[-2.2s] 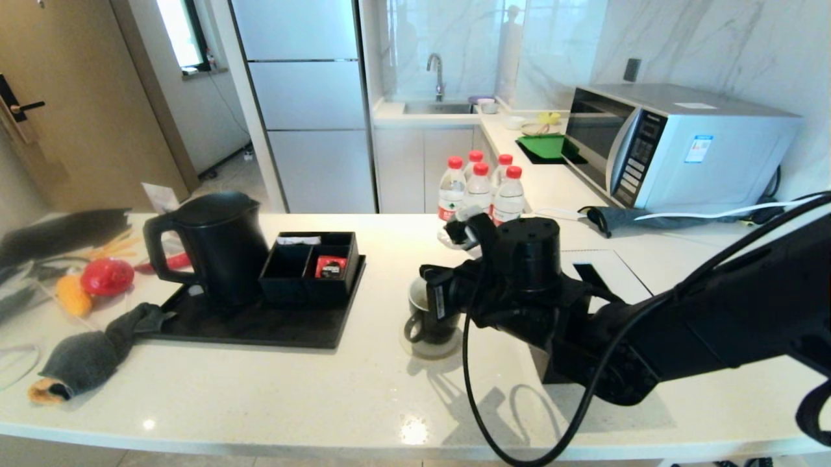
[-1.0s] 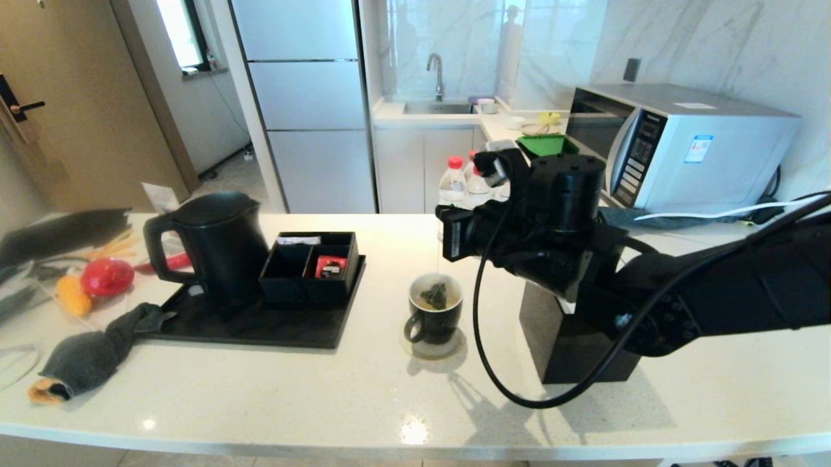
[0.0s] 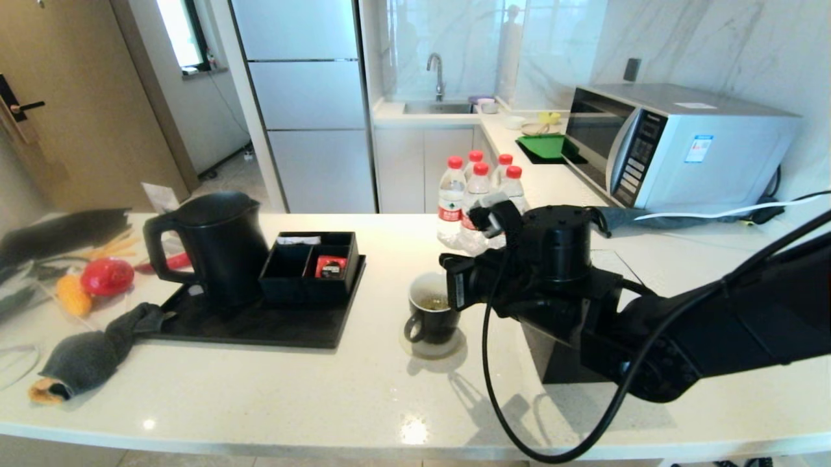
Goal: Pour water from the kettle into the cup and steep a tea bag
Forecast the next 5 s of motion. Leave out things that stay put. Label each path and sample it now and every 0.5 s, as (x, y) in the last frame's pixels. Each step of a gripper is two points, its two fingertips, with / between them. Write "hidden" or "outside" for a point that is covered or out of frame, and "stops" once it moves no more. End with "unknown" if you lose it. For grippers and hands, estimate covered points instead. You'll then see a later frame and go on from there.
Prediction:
tea bag: (434, 306) (438, 301) (436, 293) (441, 302) (439, 303) (437, 303) (442, 300) (452, 294) (456, 293) (458, 293) (462, 291)
robot's right gripper: (440, 249)/(441, 249) (436, 206)/(438, 206) (437, 181)/(438, 181) (436, 223)/(438, 223) (439, 262)/(440, 261) (440, 236)/(441, 235) (451, 209)/(453, 208) (467, 196)/(468, 196) (472, 193)/(474, 193) stops

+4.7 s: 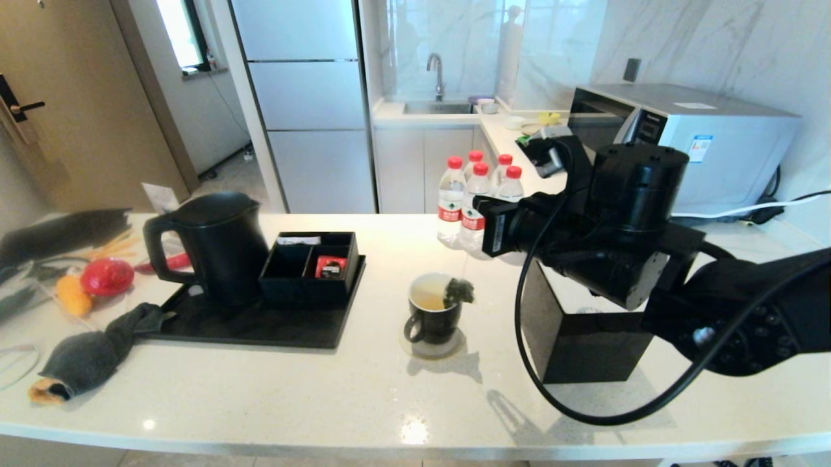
tea bag: (458, 292) (466, 289) (508, 275) (552, 260) (590, 267) (594, 272) (598, 270) (593, 272) (595, 279) (593, 285) hidden
robot's right gripper: (476, 191)/(477, 190) (482, 185)/(483, 185) (529, 146)/(530, 146) (592, 107)/(593, 107) (639, 134)/(641, 134) (651, 161)/(653, 161) (640, 138)/(642, 139) (624, 153)/(625, 153) (622, 166)/(623, 166) (613, 187)/(614, 187) (604, 194)/(605, 194)

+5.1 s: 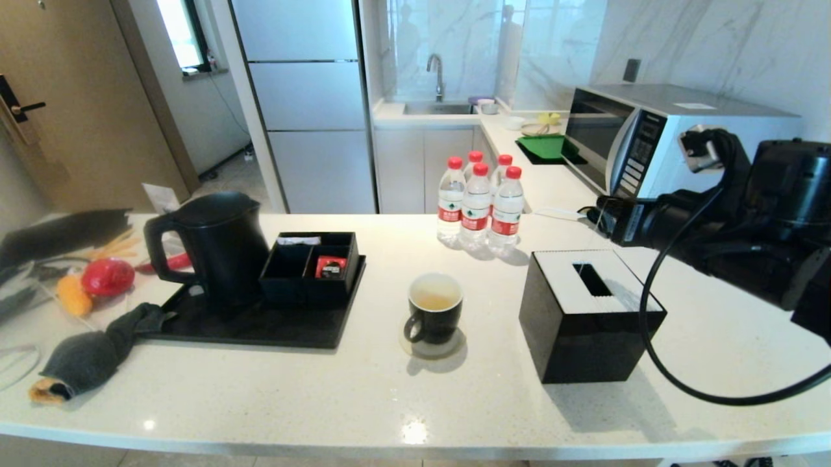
robot's right gripper: (603, 191)/(604, 192) (597, 198)/(612, 198) (599, 226)/(642, 226) (627, 231)/(683, 233) (650, 222)/(687, 224) (644, 189)/(646, 190) (585, 196)/(587, 197) (555, 205)/(556, 206) (557, 235)/(558, 236) (569, 242)/(570, 244) (571, 248)/(572, 249)

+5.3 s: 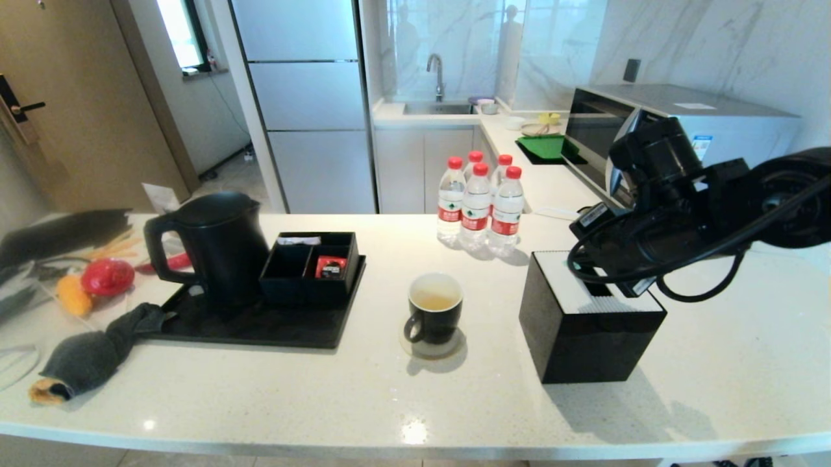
robot's right gripper: (571, 248)/(572, 249) (570, 251)/(571, 252) (568, 255)/(569, 256) (573, 258)/(574, 259) (577, 253)/(578, 254) (578, 254)/(579, 256) (573, 260)/(574, 261) (577, 259)/(578, 260) (594, 249)/(595, 250) (644, 252)/(645, 253) (693, 202)/(695, 202)

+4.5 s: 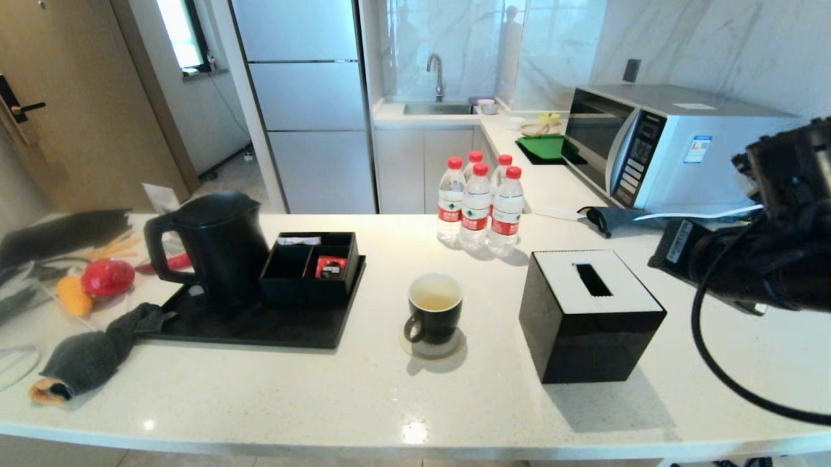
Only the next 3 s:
robot's right gripper: (647, 251)/(648, 251) (697, 198)/(699, 199) (791, 227)/(794, 226) outside outside outside outside

